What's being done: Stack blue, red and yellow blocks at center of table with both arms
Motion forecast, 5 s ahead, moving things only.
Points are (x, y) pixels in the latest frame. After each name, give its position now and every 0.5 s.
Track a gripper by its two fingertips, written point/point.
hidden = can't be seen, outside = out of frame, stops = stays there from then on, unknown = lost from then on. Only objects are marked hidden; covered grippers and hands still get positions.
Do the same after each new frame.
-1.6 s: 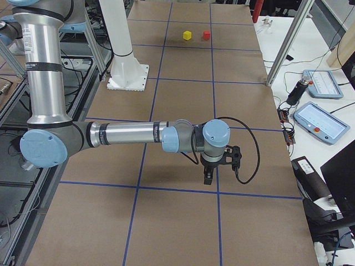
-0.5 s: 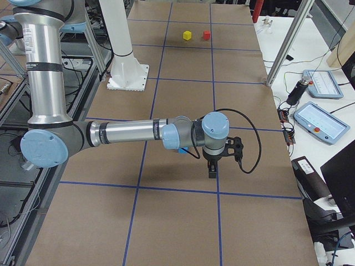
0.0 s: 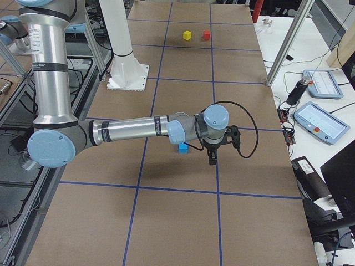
blue block: (183, 147) (183, 147) (183, 147) (183, 147) (186, 145) (190, 142) (195, 122) (201, 100) (207, 77) (205, 77) (202, 78)
robot's right gripper: (208, 141)/(210, 158) (203, 132)/(204, 147) (191, 134)/(191, 148) (184, 137)/(184, 151) (180, 141)/(181, 153) (185, 139)/(185, 147) (206, 104)/(207, 110) (212, 77)/(213, 82) (203, 74)/(204, 79) (200, 74)/(200, 79) (199, 75)/(199, 80)

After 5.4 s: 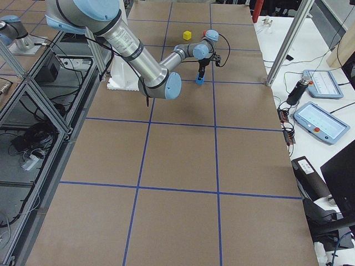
red block: (206, 35) (206, 35) (206, 35) (206, 35) (206, 35) (207, 35) (210, 33) (213, 31) (214, 30) hidden hidden
robot's left gripper: outside outside (207, 9)/(207, 14) (207, 22)/(208, 28) (207, 26)/(208, 31) (205, 30)/(205, 36) (204, 33)/(204, 37) (208, 29)/(208, 33) (214, 34)/(215, 38) (206, 51)/(206, 56) (202, 65)/(201, 69)
robot's right gripper: (199, 72)/(199, 79) (209, 63)/(208, 72) (220, 68)/(220, 78) (221, 76)/(221, 86) (221, 77)/(221, 87) (220, 78)/(221, 88) (220, 78)/(221, 88) (221, 78)/(222, 88) (224, 79)/(224, 89) (224, 80)/(224, 91) (225, 86)/(225, 97)

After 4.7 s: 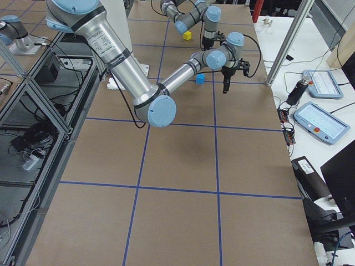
robot's left gripper: (204, 57)/(203, 62) (202, 67)/(200, 72) (200, 70)/(198, 75) (200, 71)/(198, 76) (202, 67)/(199, 74) (209, 40)/(207, 47) (201, 20)/(198, 26) (195, 21)/(191, 27) (191, 26)/(188, 33) (191, 29)/(188, 35) (190, 30)/(186, 36)
robot's right gripper: (225, 82)/(224, 92) (225, 89)/(225, 100) (224, 92)/(224, 104) (224, 93)/(224, 105) (226, 93)/(226, 105) (227, 92)/(227, 104) (224, 96)/(225, 108) (222, 100)/(223, 113) (222, 102)/(222, 115) stops

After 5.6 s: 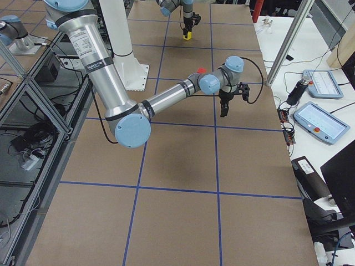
yellow block: (187, 35) (186, 35) (186, 35) (188, 36) (193, 42) (199, 52) (201, 59) (201, 63) (201, 67) stops
robot's left gripper: (189, 31)/(185, 37) (188, 33)/(184, 38) (186, 34)/(184, 38) (188, 35)/(186, 39) (194, 40)/(192, 44) (200, 53)/(198, 57) (203, 59)/(201, 64) (203, 65)/(201, 69) stops
robot's right gripper: (222, 104)/(222, 116) (222, 104)/(222, 116) (222, 103)/(222, 116) (222, 103)/(222, 115) (222, 103)/(223, 116) (223, 108)/(225, 121) stops

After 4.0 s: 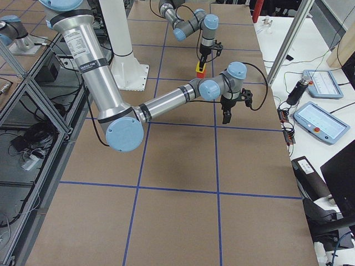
robot's left gripper: (202, 66)/(200, 71) (202, 66)/(200, 70) (203, 66)/(201, 70) (204, 65)/(202, 69) (204, 65)/(202, 70) (205, 63)/(203, 71) (216, 47)/(215, 54) (220, 12)/(218, 18) outside outside outside
robot's right gripper: (223, 110)/(224, 123) (223, 110)/(224, 123) (223, 110)/(224, 123) (223, 110)/(224, 123) (223, 110)/(224, 123) (224, 111)/(225, 124) (226, 115)/(228, 128) (223, 138)/(227, 154) (211, 162)/(213, 180) (213, 164)/(215, 182) (212, 165)/(213, 184)

